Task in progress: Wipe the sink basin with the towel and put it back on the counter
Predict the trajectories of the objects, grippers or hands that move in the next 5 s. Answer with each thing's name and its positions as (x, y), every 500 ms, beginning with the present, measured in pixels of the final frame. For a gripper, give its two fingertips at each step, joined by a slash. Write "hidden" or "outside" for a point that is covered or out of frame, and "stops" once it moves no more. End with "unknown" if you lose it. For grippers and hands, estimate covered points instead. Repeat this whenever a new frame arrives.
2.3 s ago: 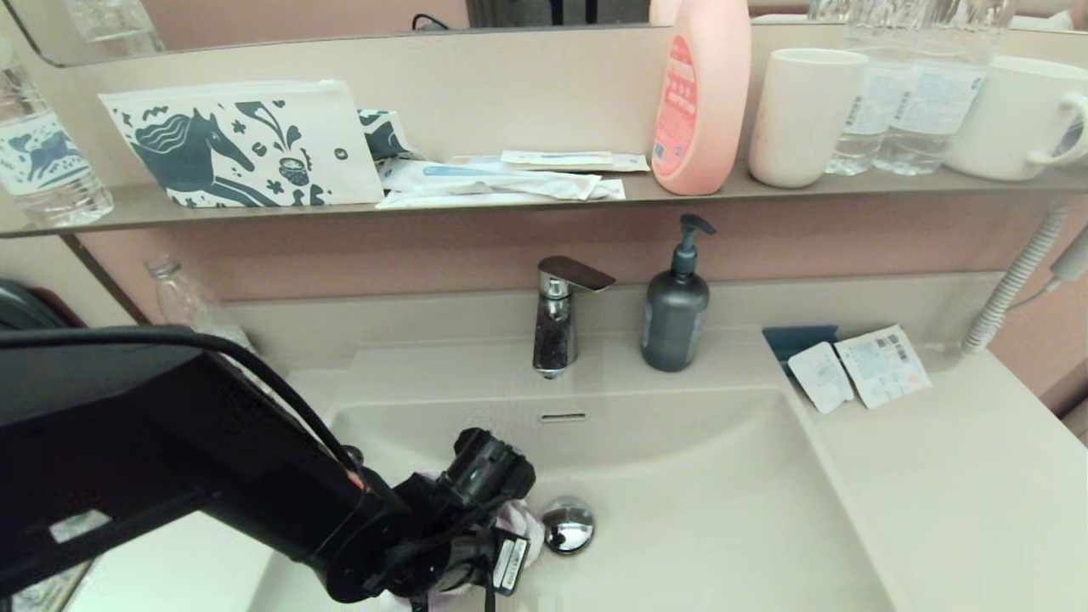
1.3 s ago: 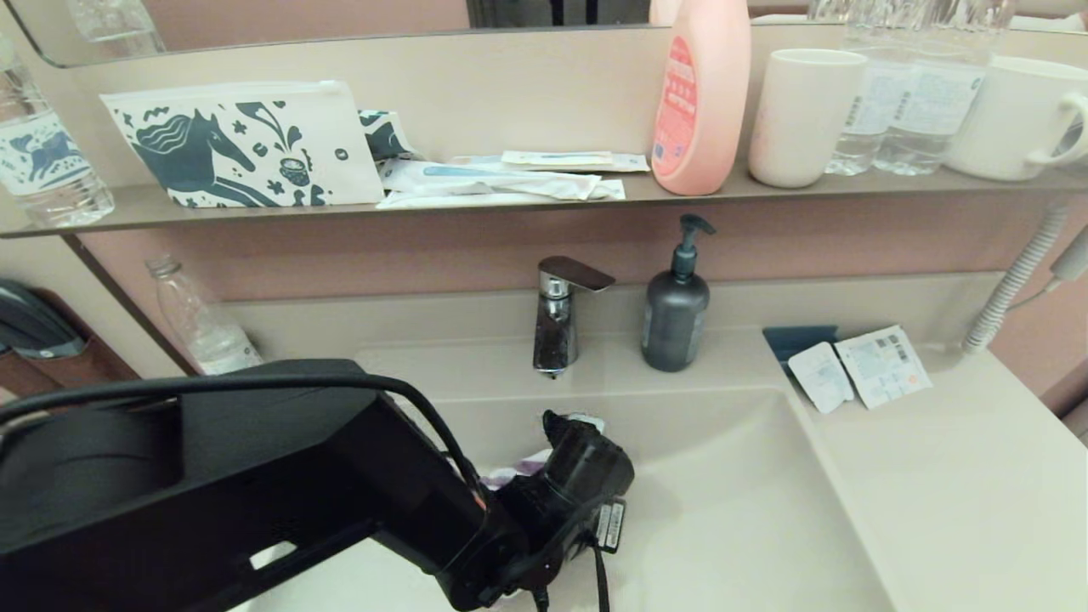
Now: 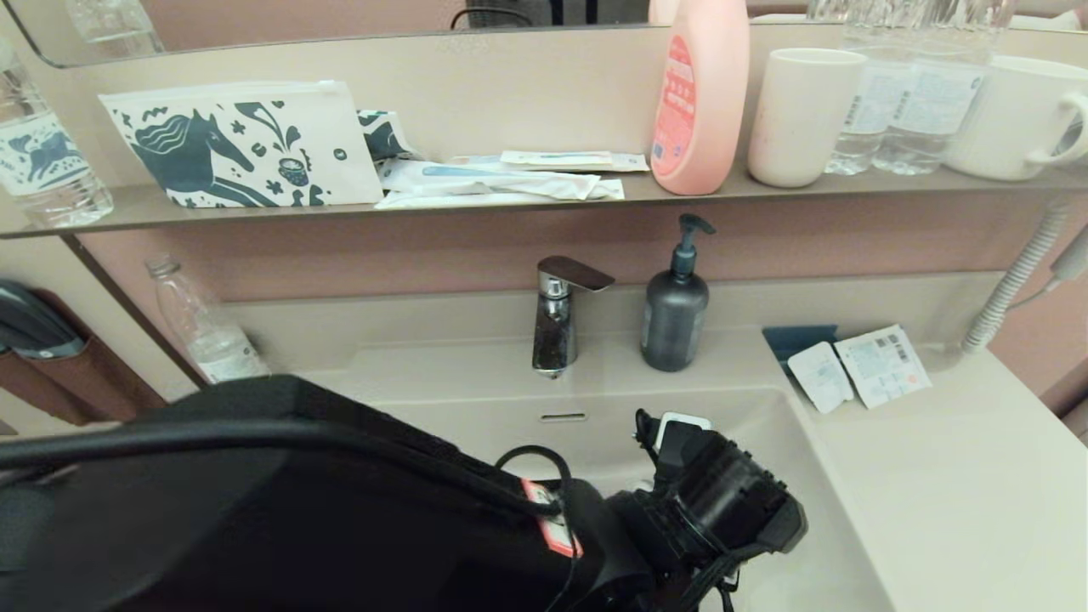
purple and white striped towel: hidden hidden hidden (486, 571) (486, 513) (500, 504) (525, 491) (562, 483) (582, 489) (571, 494) (533, 499)
robot's left gripper: (677, 513)/(691, 518) (523, 599)/(538, 604) outside (455, 533)/(467, 533) (453, 456)/(464, 454) (486, 443)/(497, 441) (547, 457)/(559, 456) (602, 439)/(613, 439) (625, 456)/(636, 457) (597, 450)/(608, 450) (528, 461)/(539, 461)

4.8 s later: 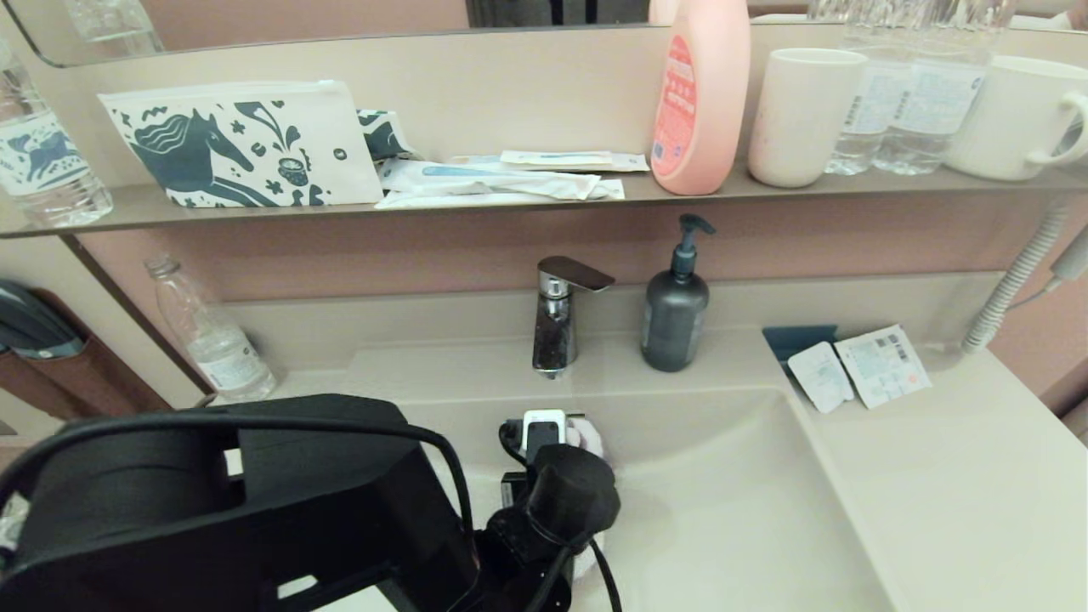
purple and white striped towel: (554, 495) (502, 506) (440, 482) (400, 453) (385, 418) (411, 413) (438, 407) (497, 401) (505, 398) (475, 403) (433, 400)
robot's left gripper: (557, 459)/(568, 459) (475, 464)/(486, 463) (398, 438)/(409, 437) (368, 405)/(380, 404) (377, 354)/(389, 353) (421, 357)/(431, 356) (458, 371)/(467, 369) (519, 365)/(528, 363) (525, 363)/(534, 362) (463, 380)/(472, 378) (389, 375)/(398, 373)

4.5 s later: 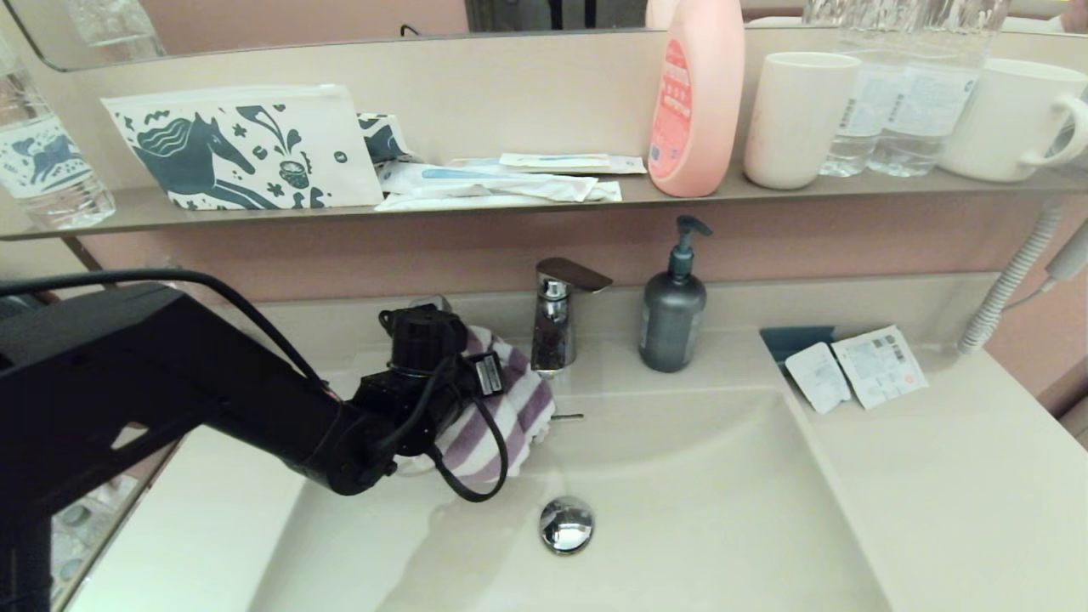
purple and white striped towel: (478, 403) (436, 400) (393, 398) (449, 395) (499, 391) (479, 394) (398, 399) (356, 409) (214, 401) (153, 466) (137, 511)
robot's left gripper: (468, 380)/(478, 378) (393, 375)/(402, 373) (386, 373)/(395, 371) (463, 362)/(472, 361) (510, 359)/(519, 358) (470, 364)/(480, 363) (384, 368)/(394, 367) (337, 366)/(348, 364) (171, 338)/(186, 335) (19, 393)/(38, 389) (103, 457)/(118, 454)

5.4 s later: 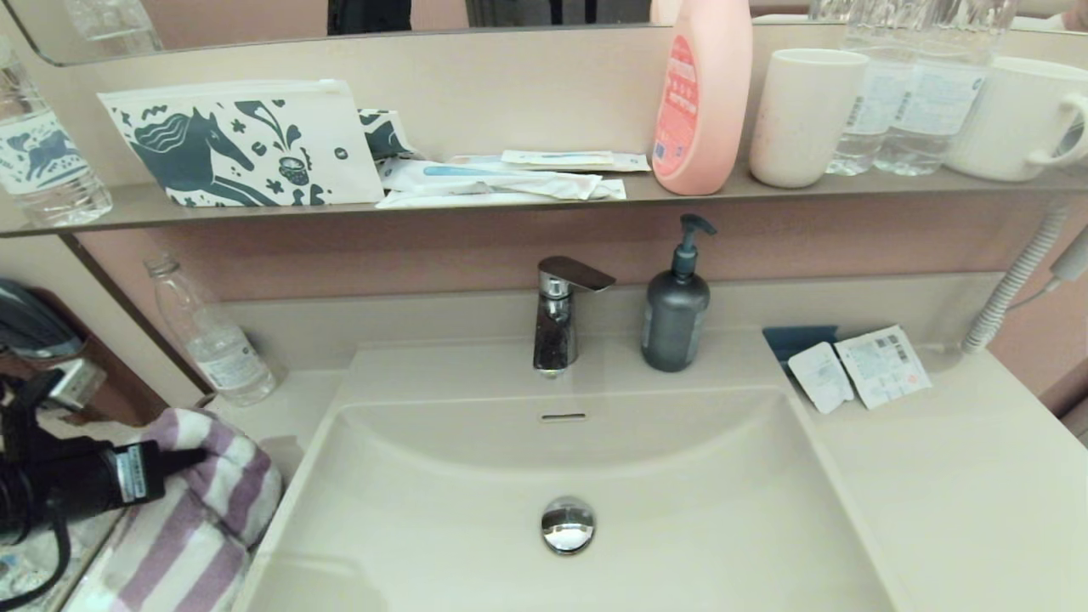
purple and white striped towel: (179, 522) (197, 543) (207, 528) (245, 473) (273, 435) (295, 405) (286, 413) (235, 474) (220, 473) (209, 469) (197, 464)
robot's left gripper: (184, 464)/(196, 462) (217, 517)/(228, 516) (248, 510)/(258, 510) (297, 460)/(307, 459) (325, 424)/(334, 424) (337, 394)/(345, 393) (324, 401)/(333, 400) (267, 461)/(277, 459) (199, 512)/(211, 509) (213, 475)/(224, 473) (231, 446)/(241, 445)

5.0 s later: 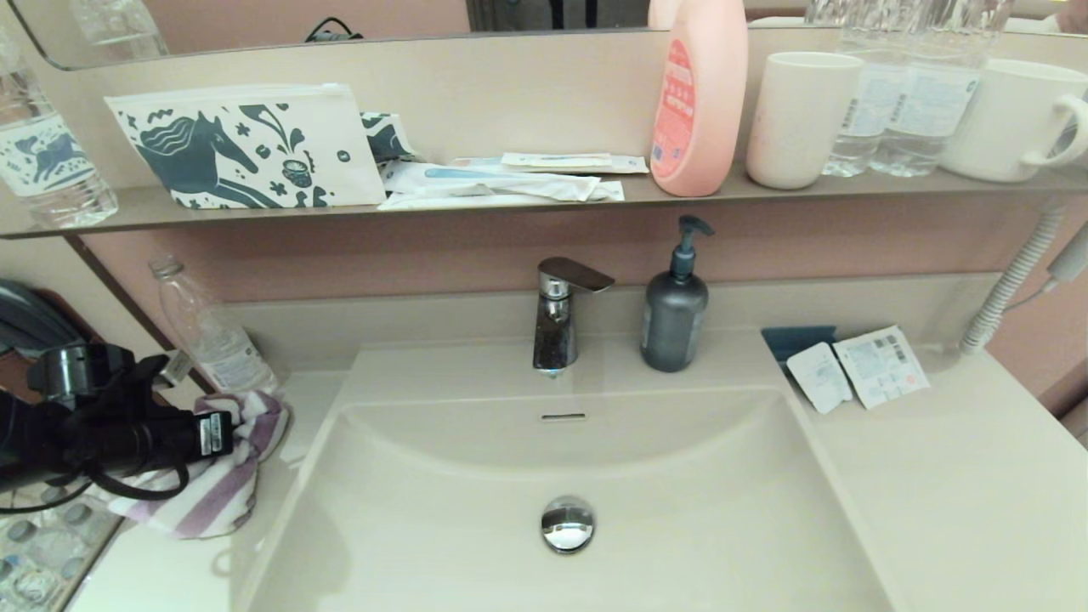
purple and white striped towel: (197, 464) (208, 484) (218, 504) (247, 463) (278, 413) (259, 450) (216, 518) (194, 535) (194, 510) (176, 536) (155, 569)
robot's left gripper: (231, 446)/(241, 445) (222, 486)/(233, 484) (265, 477)/(276, 476) (317, 407)/(326, 406) (342, 370)/(350, 369) (331, 421)/(340, 421) (284, 512)/(295, 511) (263, 461)/(275, 459) (210, 438)/(226, 435) (60, 554)/(80, 551) outside

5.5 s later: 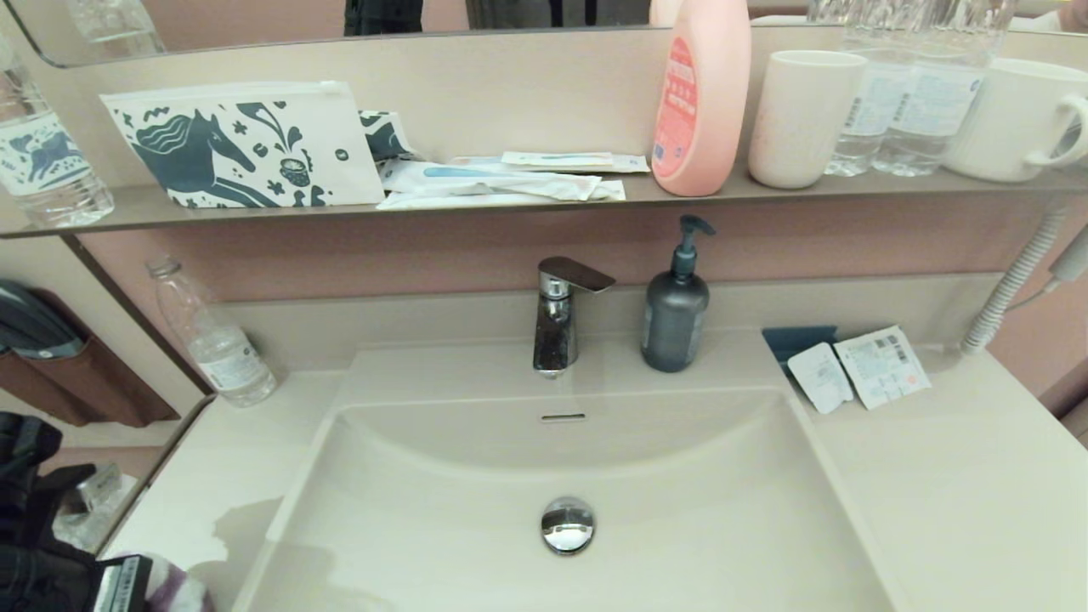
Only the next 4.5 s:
robot's left gripper: outside outside outside (60, 582)/(128, 584) (141, 492)/(144, 492) outside outside outside outside outside

